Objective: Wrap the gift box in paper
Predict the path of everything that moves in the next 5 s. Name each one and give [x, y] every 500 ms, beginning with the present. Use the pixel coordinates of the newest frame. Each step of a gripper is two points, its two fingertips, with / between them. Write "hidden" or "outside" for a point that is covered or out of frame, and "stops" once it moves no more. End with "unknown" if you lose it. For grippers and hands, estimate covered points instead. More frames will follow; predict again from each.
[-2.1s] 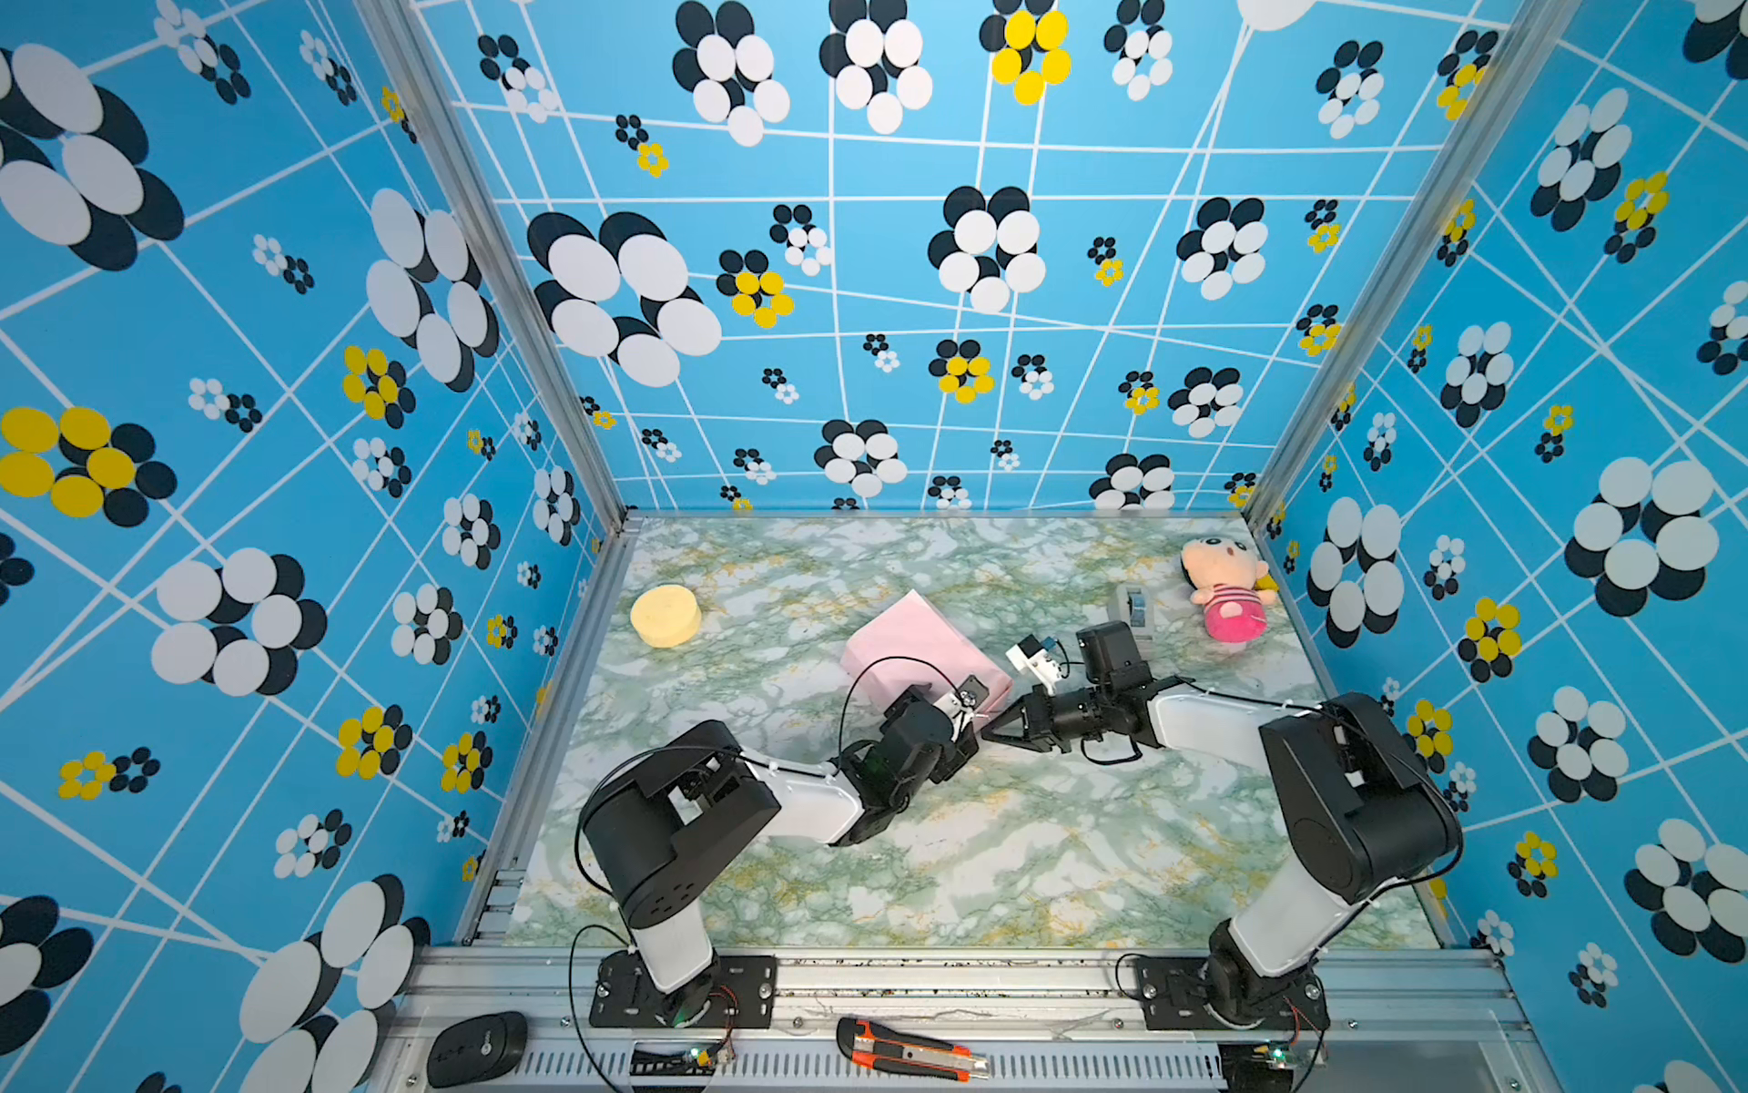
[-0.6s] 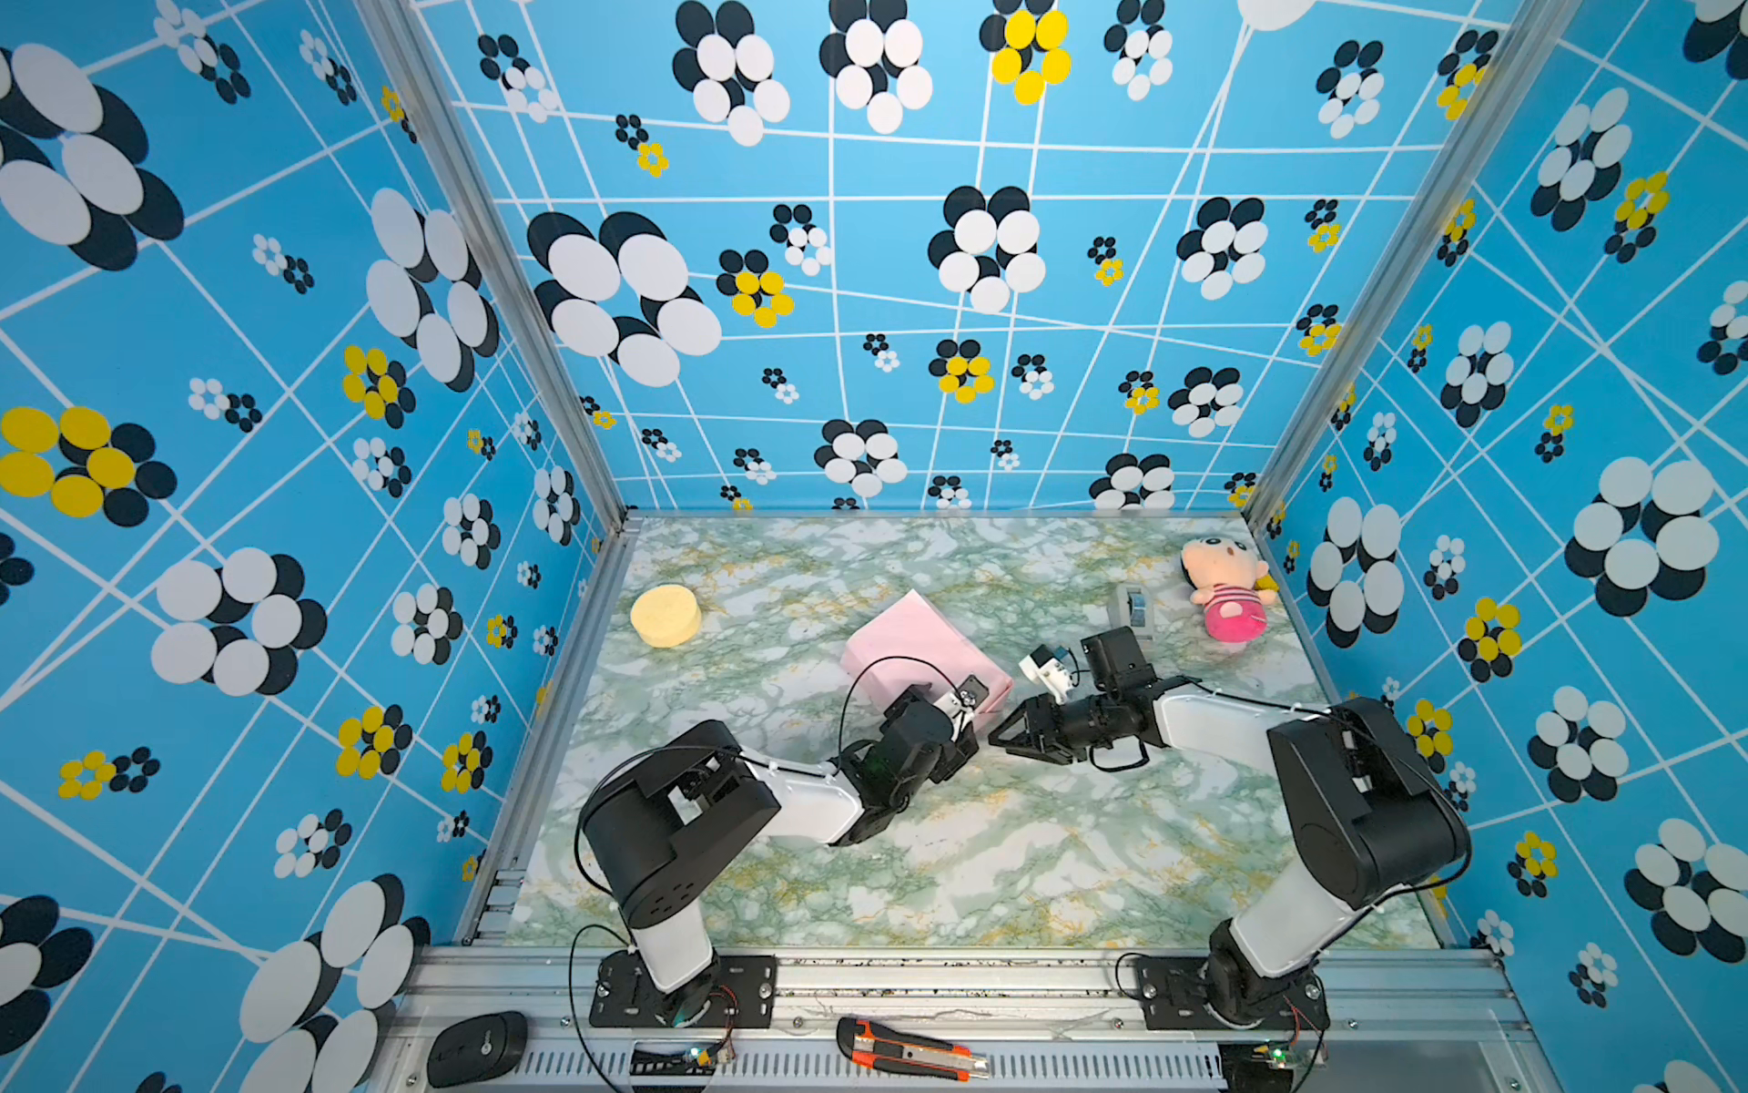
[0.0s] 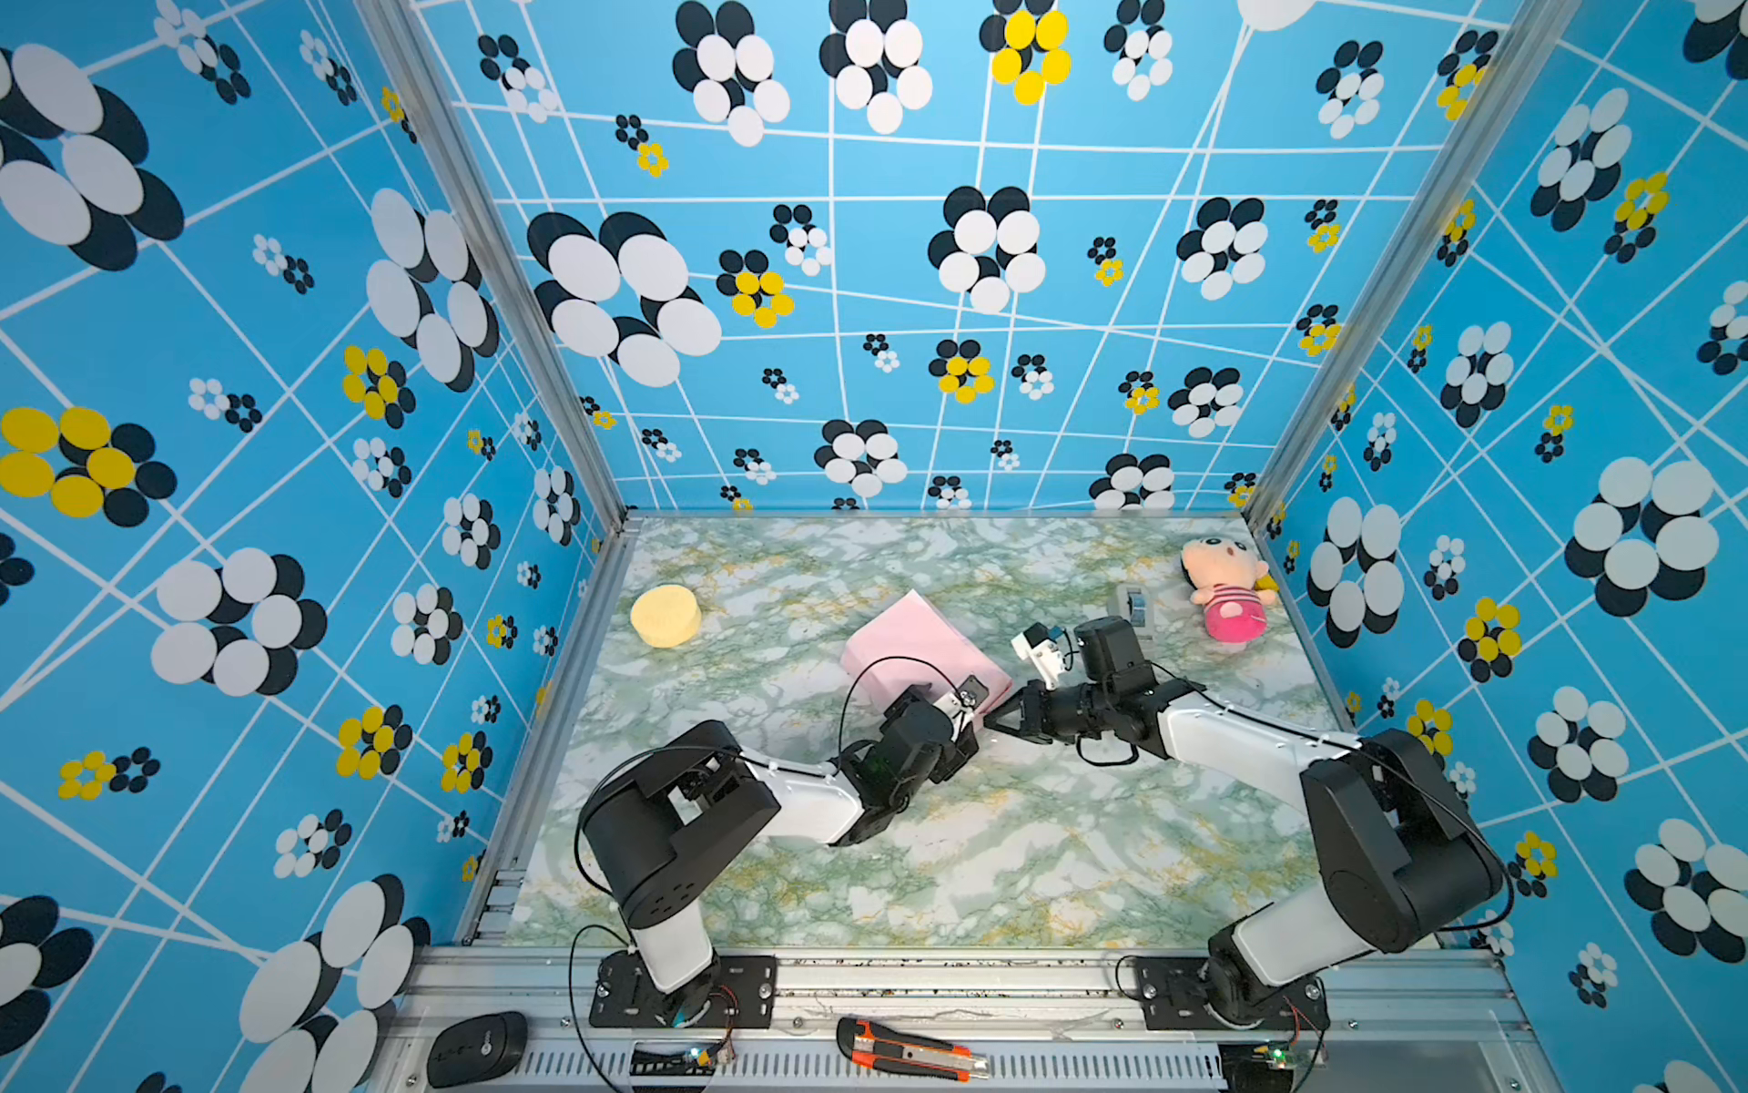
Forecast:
robot's left gripper: [930, 689]/[967, 725] [930, 690]/[967, 725] [929, 690]/[967, 726] [929, 690]/[967, 726] [929, 690]/[966, 726] [929, 691]/[966, 727] [919, 685]/[960, 728] [900, 653]/[942, 680] [894, 669]/[936, 693] [810, 682]/[859, 669] [839, 717]/[880, 694]
robot's right gripper: [985, 722]/[985, 722] [976, 714]/[977, 714] [987, 733]/[987, 733] [979, 737]/[980, 737] [974, 733]/[975, 733] [970, 729]/[970, 730] [987, 710]/[987, 710] [976, 729]/[976, 729] [972, 708]/[973, 709] [966, 593]/[996, 592] [955, 669]/[983, 672]

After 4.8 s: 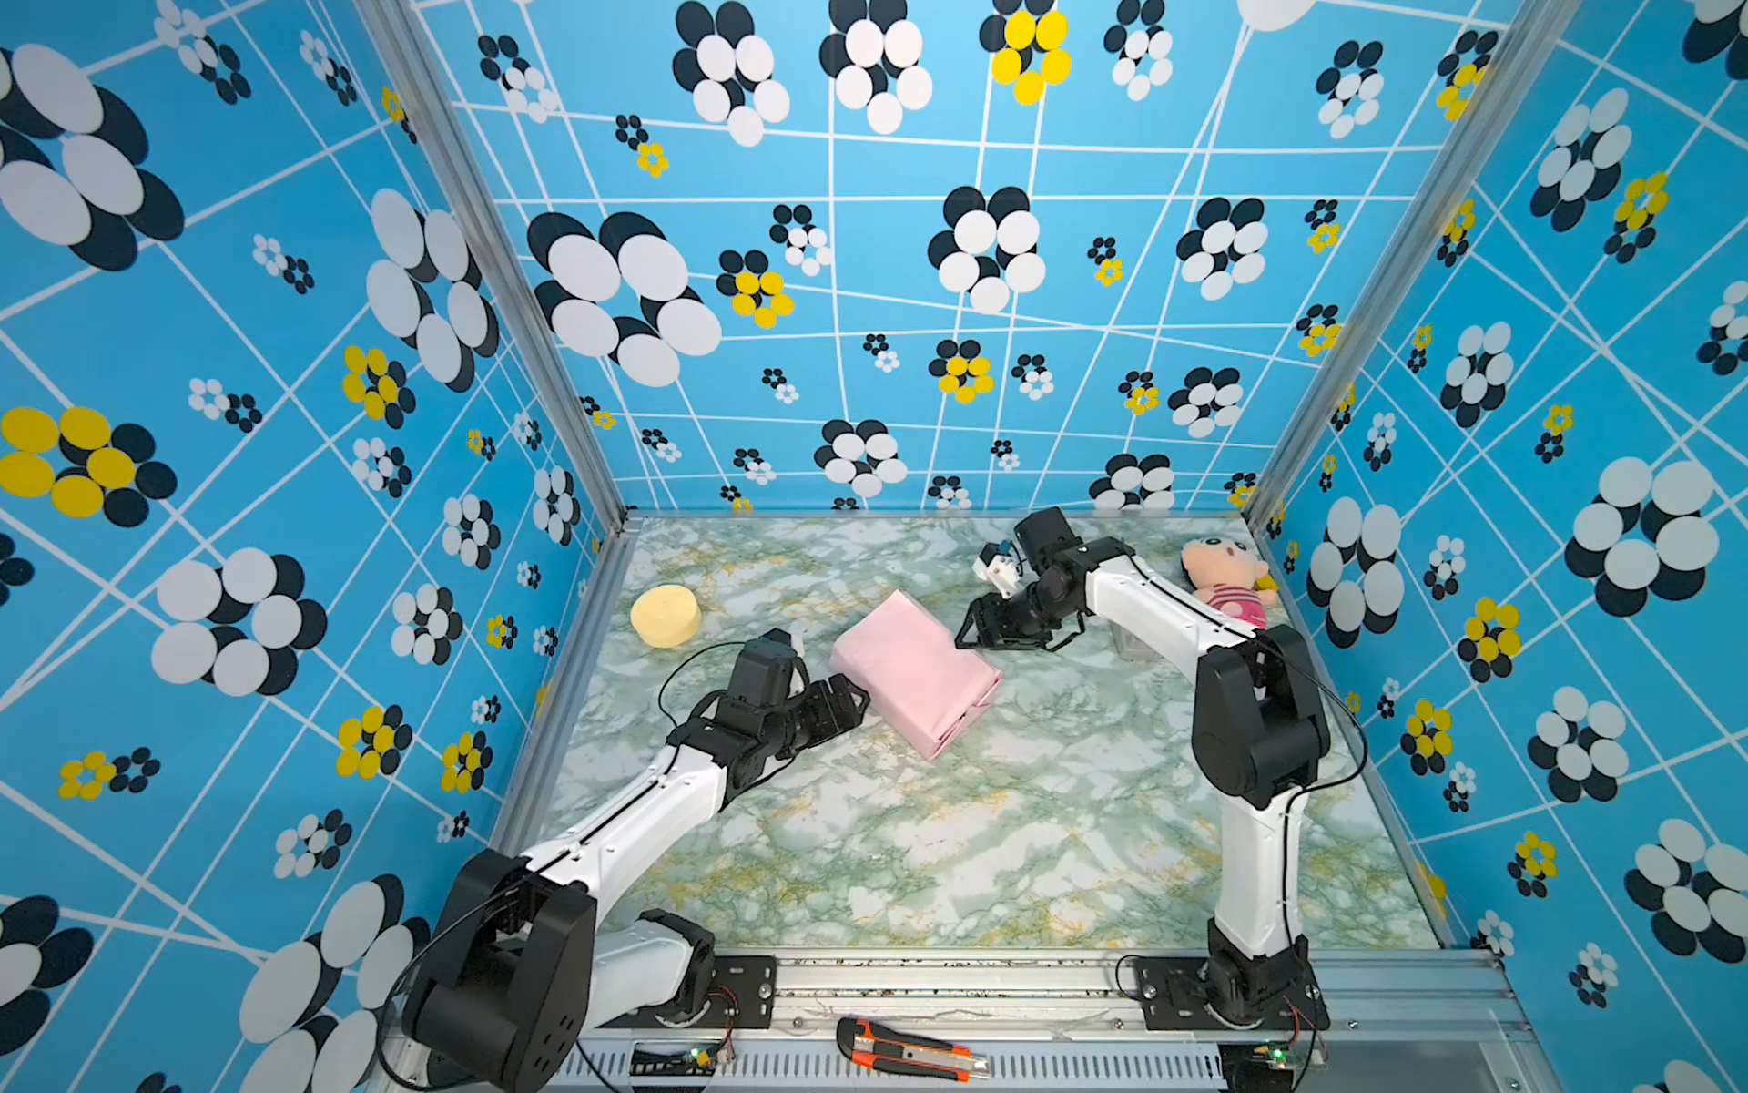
pink paper-wrapped gift box: [918, 672] [920, 686] [920, 686] [926, 678] [951, 668] [959, 697] [959, 711] [958, 706] [960, 702] [994, 713] [994, 714]
robot's left gripper: [823, 718]/[867, 696] [852, 708]/[892, 685] [862, 711]/[897, 691] [884, 689]/[914, 677] [911, 674]/[944, 679] [906, 726]/[942, 746] [889, 730]/[938, 758] [878, 721]/[928, 745] [913, 712]/[957, 738] [932, 698]/[977, 727] [927, 668]/[972, 694]
robot's right gripper: [957, 643]/[988, 644] [961, 693]/[995, 701] [946, 688]/[975, 695] [956, 688]/[969, 691] [990, 695]/[998, 693] [994, 725]/[999, 721] [997, 749]/[1025, 728] [990, 736]/[1022, 716] [980, 725]/[1004, 707] [1025, 737]/[1056, 717] [1013, 708]/[1045, 693]

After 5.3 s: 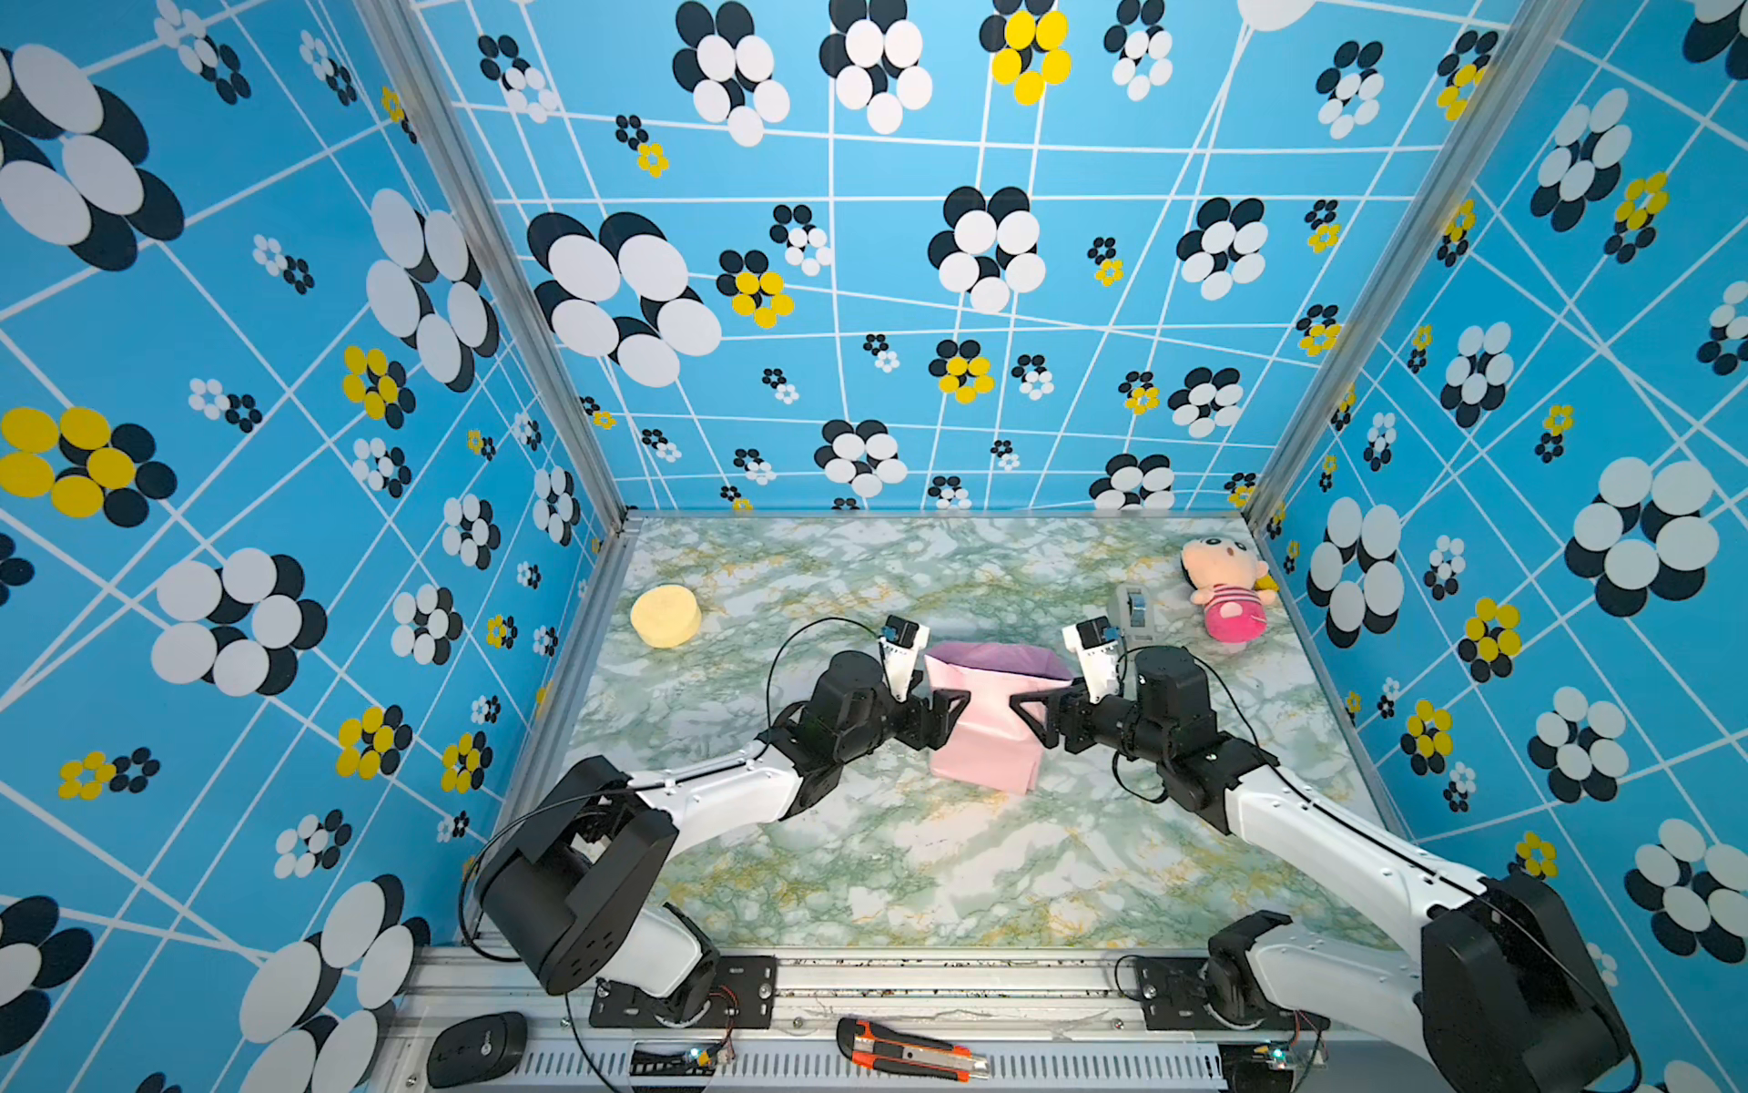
robot's right gripper: [1012, 700]/[1045, 688] [1025, 693]/[1059, 686] [1028, 698]/[1068, 688] [1025, 693]/[1063, 691] [1036, 701]/[1069, 696] [1037, 698]/[1042, 698] [1048, 691]/[1060, 690] [1041, 695]/[1055, 694] [1028, 705]/[1046, 703] [1072, 678]/[1094, 680] [1053, 696]/[1070, 700]

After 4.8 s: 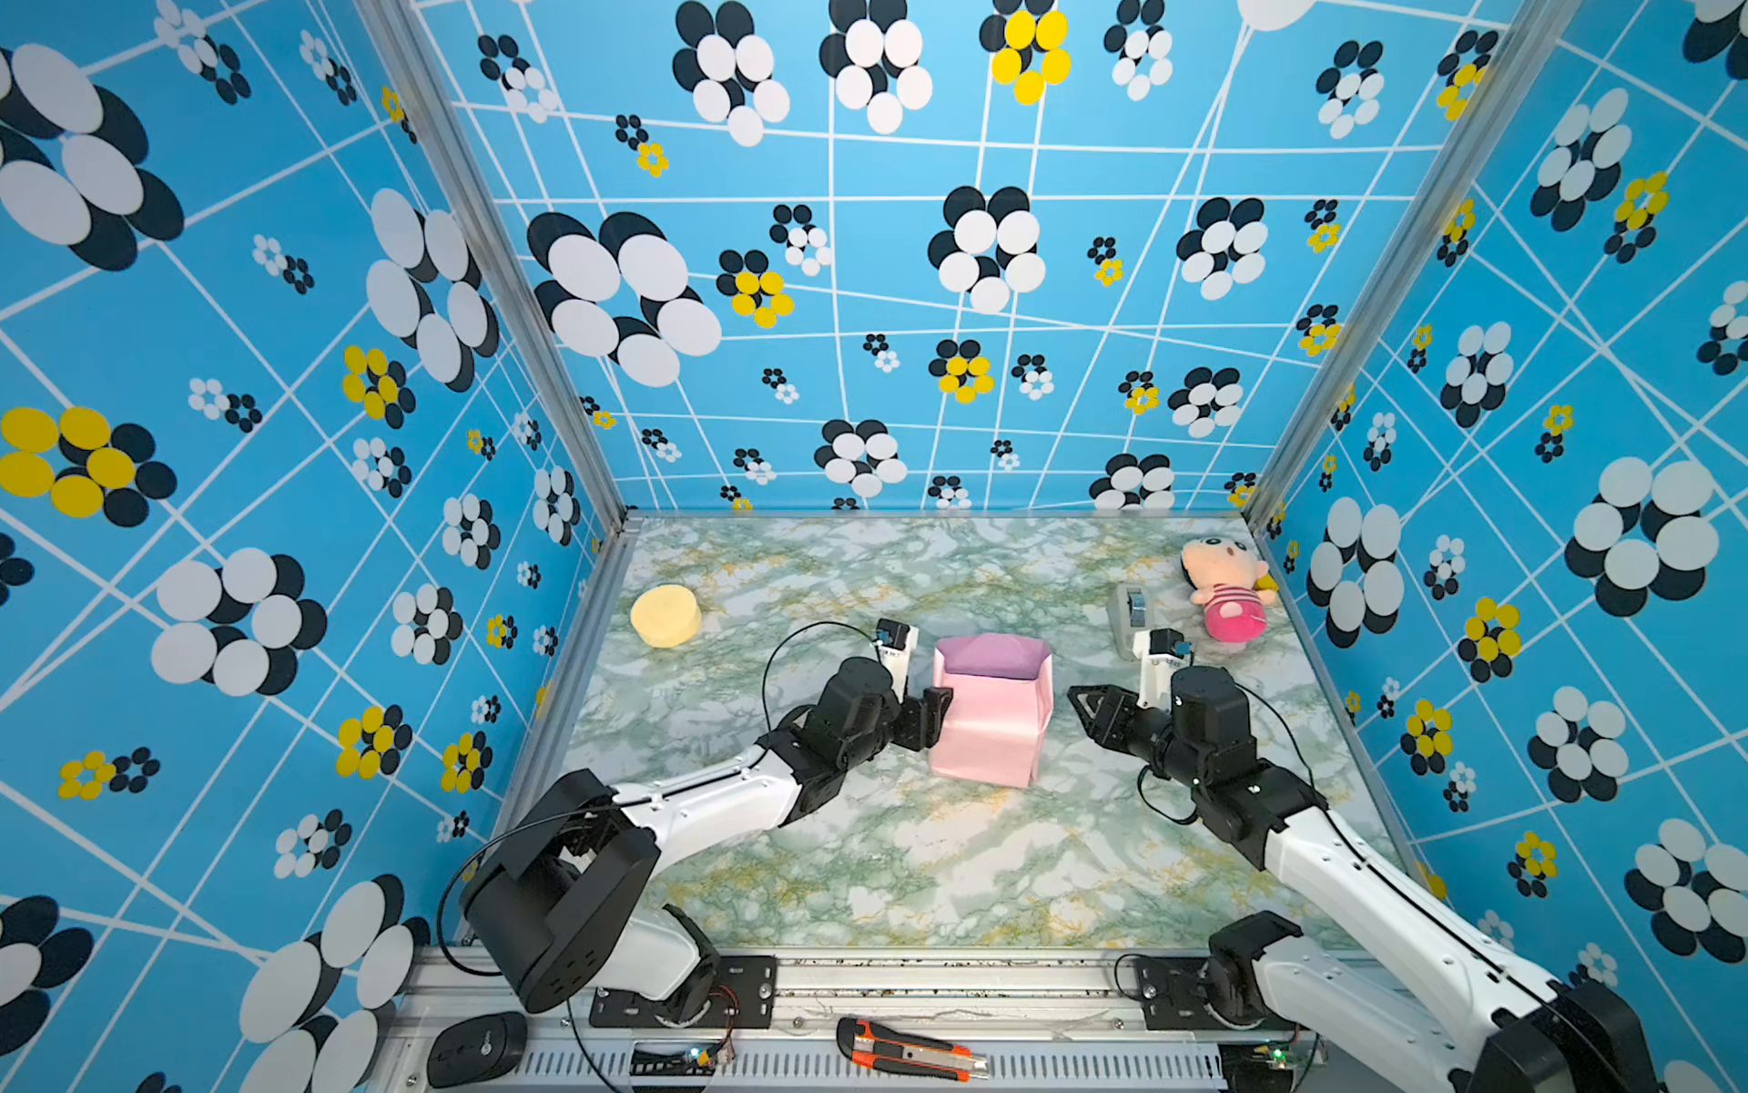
robot's left gripper: [909, 681]/[951, 694] [909, 681]/[951, 694] [909, 681]/[951, 695] [910, 681]/[952, 694] [910, 679]/[951, 691] [914, 678]/[944, 686] [914, 666]/[935, 671] [919, 663]/[935, 667] [923, 659]/[929, 660] [918, 654]/[928, 656] [913, 645]/[929, 648]
robot's right gripper: [1070, 692]/[1087, 697] [1036, 700]/[1051, 701] [1024, 704]/[1044, 705] [1030, 688]/[1056, 692] [1015, 687]/[1039, 691] stops

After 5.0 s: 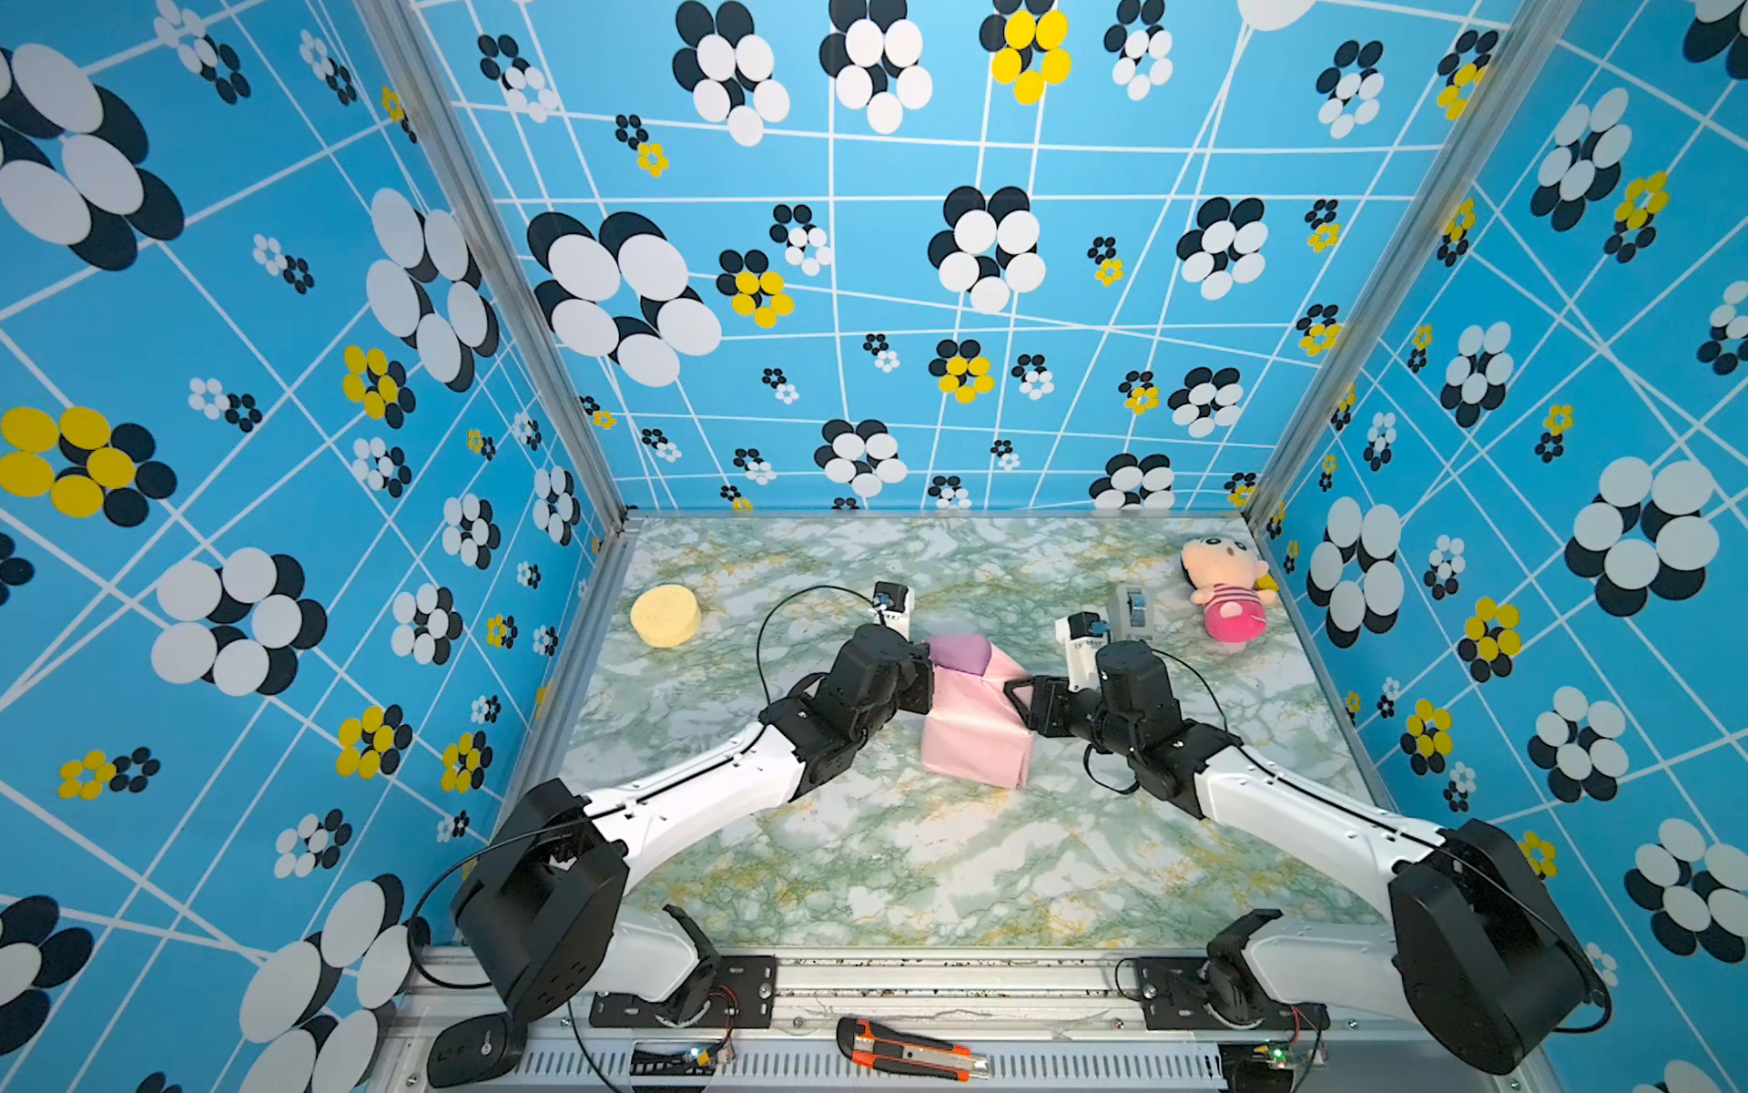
robot's left gripper: [913, 645]/[929, 648] [840, 618]/[883, 619] [828, 654]/[868, 648] [861, 661]/[898, 656] [882, 666]/[918, 663] [906, 677]/[941, 675] [923, 672]/[957, 675] [948, 667]/[973, 680] [970, 663]/[986, 678] stops
robot's right gripper: [1006, 689]/[1032, 690] [1006, 689]/[1031, 690] [1006, 689]/[1031, 690] [1006, 689]/[1031, 690] [1006, 689]/[1031, 690] [1006, 689]/[1031, 690] [1004, 690]/[1030, 691] [998, 695]/[1022, 695] [998, 698]/[1021, 693] [1001, 685]/[1023, 672] [985, 684]/[999, 667]

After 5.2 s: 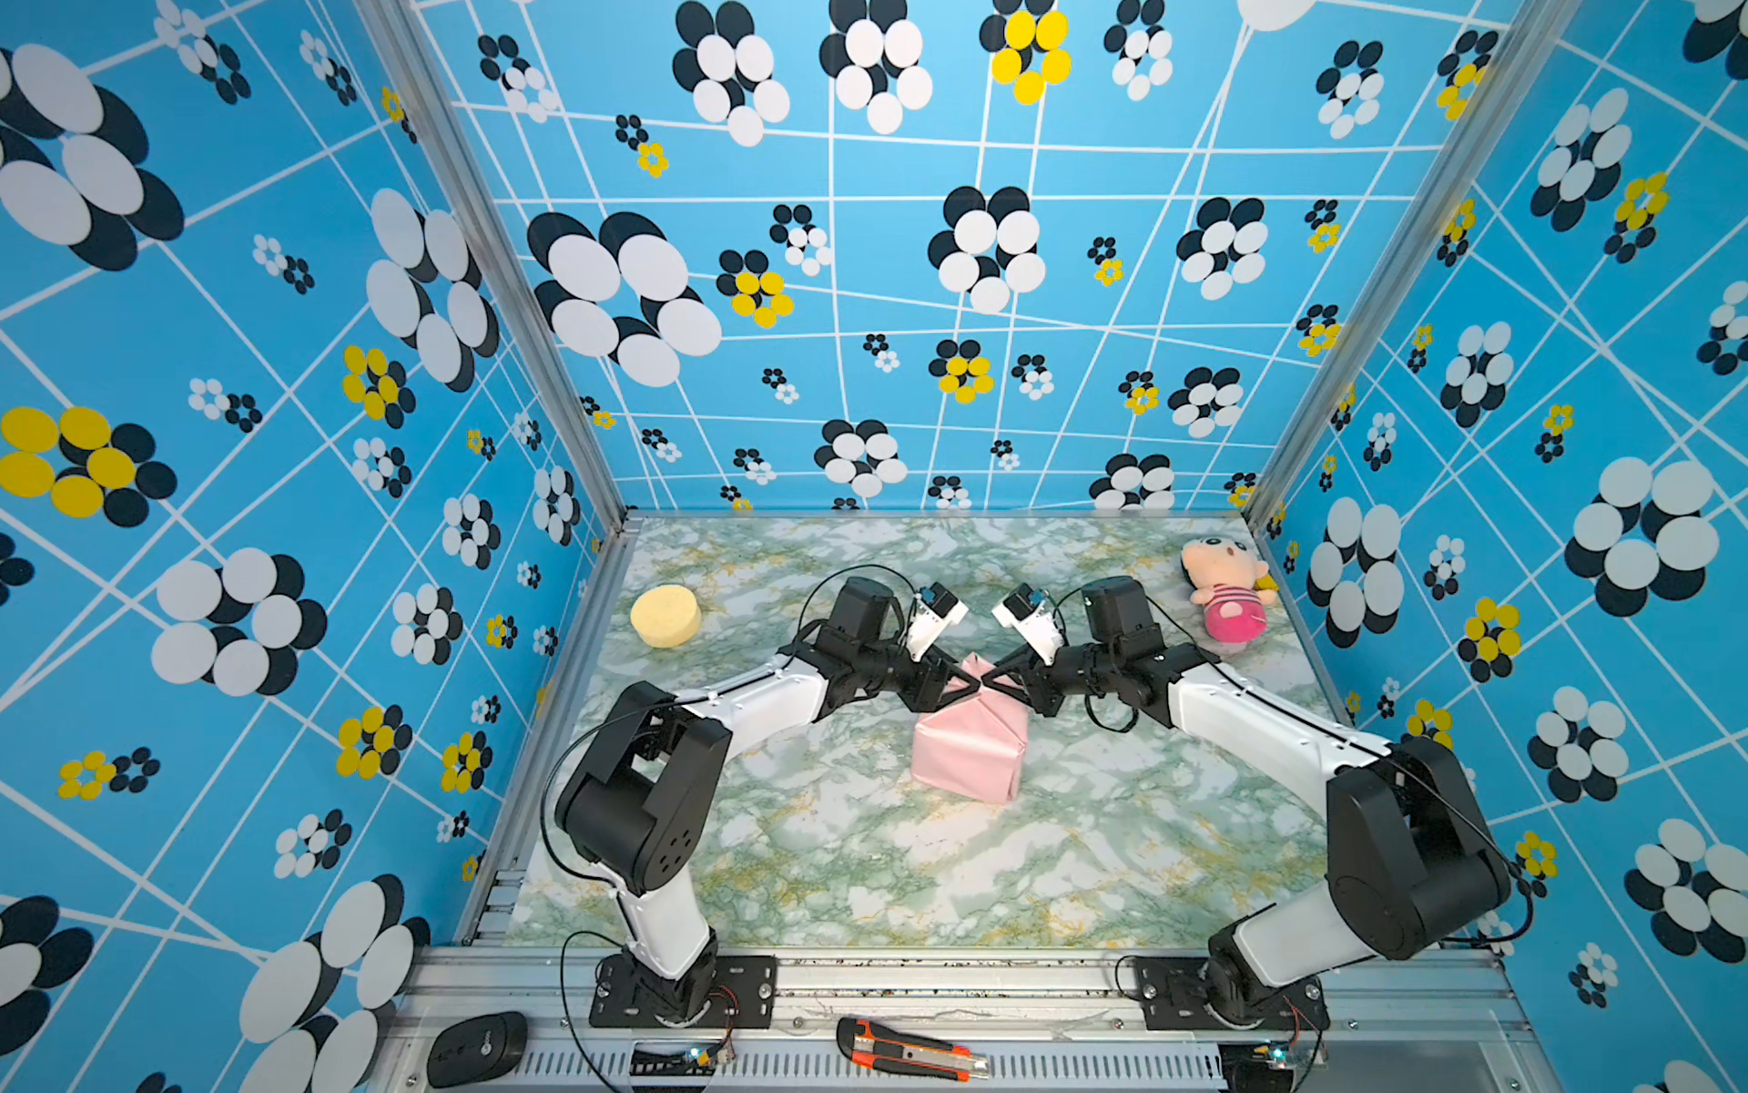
pink paper-wrapped gift box: [970, 732] [968, 734] [966, 738] [965, 744] [964, 748] [966, 758] [969, 769] stops
robot's left gripper: [961, 669]/[978, 686] [944, 674]/[963, 692] [943, 674]/[962, 692] [923, 678]/[948, 696] [921, 643]/[950, 658] [938, 680]/[965, 695] [932, 691]/[959, 708] [933, 690]/[961, 713] [933, 690]/[961, 714] [934, 697]/[963, 722] [933, 721]/[959, 743]
robot's right gripper: [983, 680]/[988, 674] [984, 681]/[987, 676] [969, 682]/[972, 674] [963, 698]/[964, 696] [967, 711]/[967, 706] [967, 716]/[967, 709] [969, 727]/[974, 695] [990, 696]/[1026, 703] [968, 718]/[1009, 731] [975, 736]/[1019, 742] [981, 738]/[1025, 740]

